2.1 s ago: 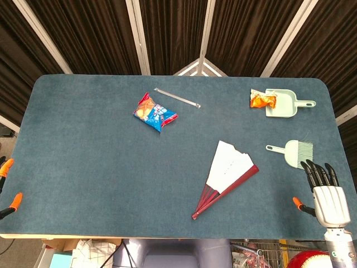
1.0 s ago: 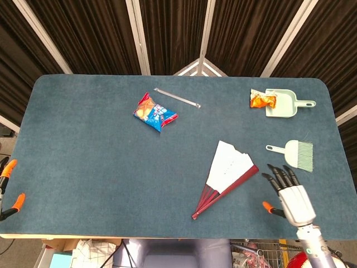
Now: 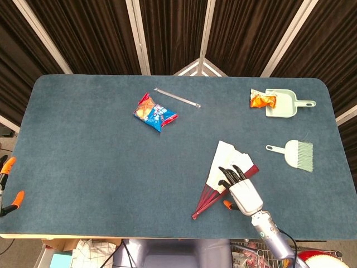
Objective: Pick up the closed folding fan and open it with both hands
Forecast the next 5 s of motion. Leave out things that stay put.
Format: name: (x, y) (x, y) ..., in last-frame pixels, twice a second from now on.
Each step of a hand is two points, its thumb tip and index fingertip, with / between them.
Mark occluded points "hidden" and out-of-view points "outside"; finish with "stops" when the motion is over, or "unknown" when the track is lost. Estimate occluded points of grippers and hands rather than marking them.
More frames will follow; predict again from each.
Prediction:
red and white folding fan: (226, 174) (226, 174) (226, 174) (226, 174) (226, 174) (226, 174) (229, 173) (229, 165) (202, 158) (170, 156) (156, 160)
left robot hand: (22, 192)/(14, 157) (25, 190)/(18, 157) (27, 191)/(20, 157) (28, 191)/(22, 158) (29, 191)/(23, 158) (30, 191)/(23, 158) (30, 191)/(24, 158) (32, 191)/(27, 158) (40, 190)/(35, 157) (68, 186)/(65, 153) (101, 178)/(99, 146)
right robot hand: (225, 202)/(219, 184) (227, 197)/(223, 181) (229, 193)/(225, 181) (230, 194)/(228, 183) (229, 193)/(228, 185) (229, 192)/(228, 186) (231, 190)/(231, 183) (227, 176)/(227, 170) (210, 160)/(212, 155) (180, 159)/(183, 153) (168, 162)/(170, 157)

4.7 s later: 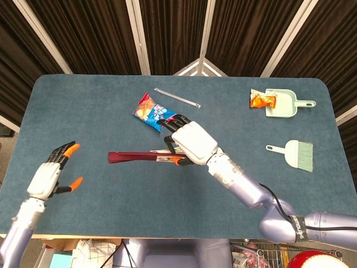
red and white folding fan: (160, 156) (153, 162) (150, 167) (150, 169) (151, 170) (153, 169) (155, 169) (160, 167) (166, 165) (173, 160) (179, 148)
left robot hand: (82, 178)/(79, 145) (114, 178)/(113, 146) (137, 179)/(137, 145) (149, 182)/(149, 146) (158, 183)/(159, 151) (157, 176)/(161, 154) (157, 174)/(163, 157) (158, 171)/(165, 158) (158, 168)/(164, 158) (153, 161)/(156, 154) (139, 151)/(141, 145)
right robot hand: (171, 159)/(174, 153) (166, 165)/(168, 159) (162, 170)/(164, 164) (162, 172)/(164, 166) (163, 173)/(166, 167) (166, 173)/(168, 166) (168, 173)/(171, 166) (173, 171)/(176, 164) (180, 169)/(182, 163) (186, 164)/(190, 159) (203, 151)/(208, 146)

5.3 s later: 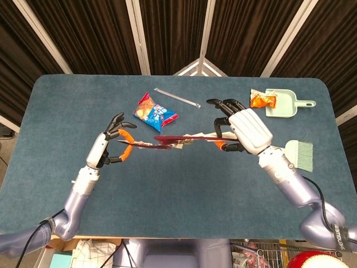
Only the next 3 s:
red and white folding fan: (181, 140) (178, 132) (177, 125) (177, 123) (179, 126) (195, 134) (202, 141)
left robot hand: (131, 146)/(133, 141) (124, 138)/(126, 134) (118, 133)/(119, 129) (117, 134)/(119, 130) (121, 138)/(123, 133) (120, 141)/(123, 125) (102, 148)/(101, 125)
right robot hand: (215, 142)/(220, 137) (218, 137)/(221, 131) (223, 133)/(225, 127) (227, 133)/(229, 127) (228, 135)/(230, 129) (235, 144)/(234, 128) (258, 145)/(254, 118)

